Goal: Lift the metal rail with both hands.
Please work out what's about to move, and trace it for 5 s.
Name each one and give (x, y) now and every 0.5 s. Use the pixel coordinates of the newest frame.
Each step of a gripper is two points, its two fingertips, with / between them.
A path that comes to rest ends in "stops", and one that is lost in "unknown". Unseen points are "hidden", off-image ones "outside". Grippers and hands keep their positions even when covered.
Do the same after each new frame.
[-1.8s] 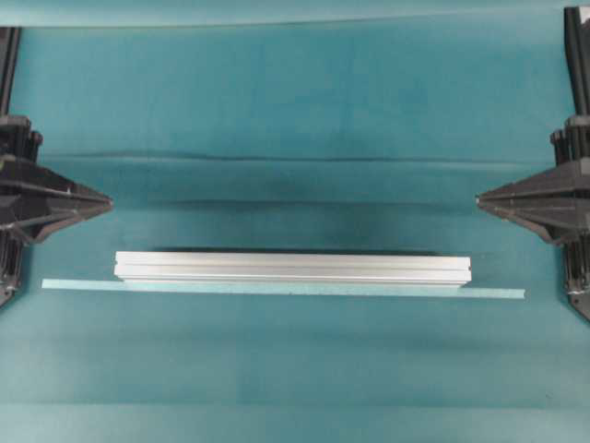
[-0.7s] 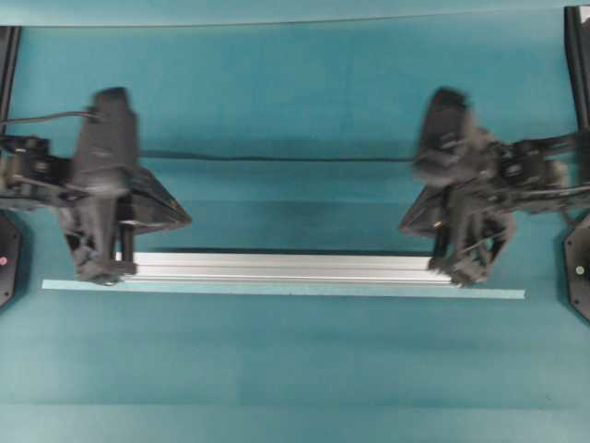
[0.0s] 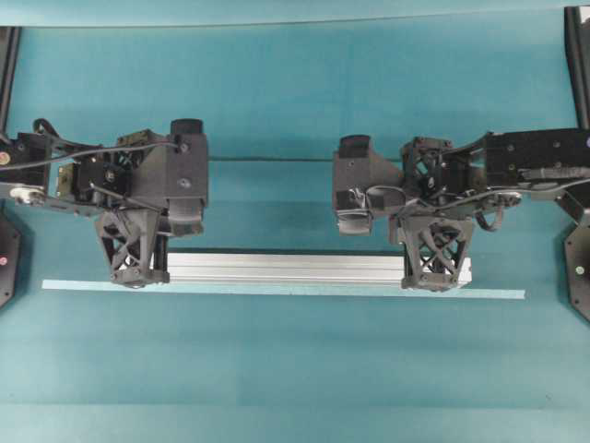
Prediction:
silver metal rail: (292, 269) (292, 269) (292, 269) (292, 269) (292, 269) (292, 269) (292, 269) (292, 269) (292, 269) (289, 260) (292, 245)
left gripper: (199, 232)/(199, 227) (200, 254)/(201, 226) (202, 275)/(203, 226) (205, 283)/(206, 237) (204, 286)/(205, 242) (210, 291)/(211, 249) (213, 284)/(214, 258) (213, 282)/(213, 260) (212, 282)/(213, 260) (204, 272)/(206, 248) (198, 259)/(200, 232)
right gripper: (388, 241)/(388, 235) (383, 257)/(383, 231) (378, 273)/(378, 230) (373, 287)/(374, 242) (373, 292)/(374, 248) (369, 296)/(370, 254) (370, 286)/(370, 262) (370, 285)/(371, 263) (370, 285)/(371, 263) (374, 276)/(374, 252) (384, 261)/(385, 236)

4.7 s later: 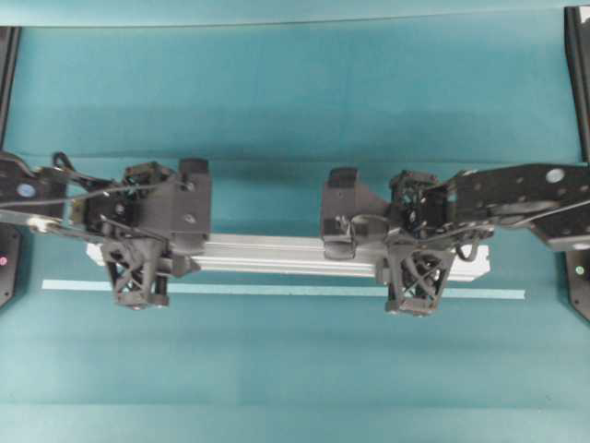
silver metal rail: (288, 256) (294, 240) (300, 224) (304, 204) (301, 182) (300, 177) (296, 201) (294, 228) (297, 247) (294, 259) (292, 264)
left gripper: (201, 268)/(203, 243) (197, 254)/(198, 226) (192, 241)/(194, 210) (187, 224)/(187, 190) (178, 207)/(178, 168) (176, 203)/(176, 164) (185, 222)/(186, 188) (197, 244)/(198, 216) (208, 261)/(209, 237) (211, 271)/(212, 248) (211, 275)/(212, 253)
right gripper: (375, 271)/(376, 247) (389, 256)/(390, 229) (403, 241)/(403, 211) (418, 223)/(418, 190) (427, 204)/(427, 168) (427, 200)/(427, 163) (408, 221)/(408, 189) (389, 245)/(390, 218) (380, 262)/(381, 238) (374, 274)/(375, 251) (371, 279)/(372, 257)

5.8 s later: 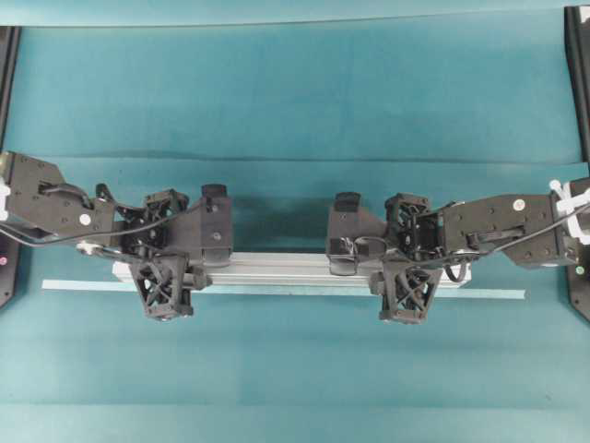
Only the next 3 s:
left gripper: (212, 281)/(213, 259) (212, 282)/(213, 260) (212, 286)/(213, 257) (211, 299)/(212, 246) (208, 292)/(209, 239) (202, 274)/(202, 222) (181, 251)/(182, 194)
right gripper: (369, 284)/(370, 262) (368, 284)/(369, 262) (369, 286)/(369, 260) (372, 296)/(372, 252) (374, 288)/(375, 241) (379, 271)/(383, 218) (399, 247)/(403, 187)

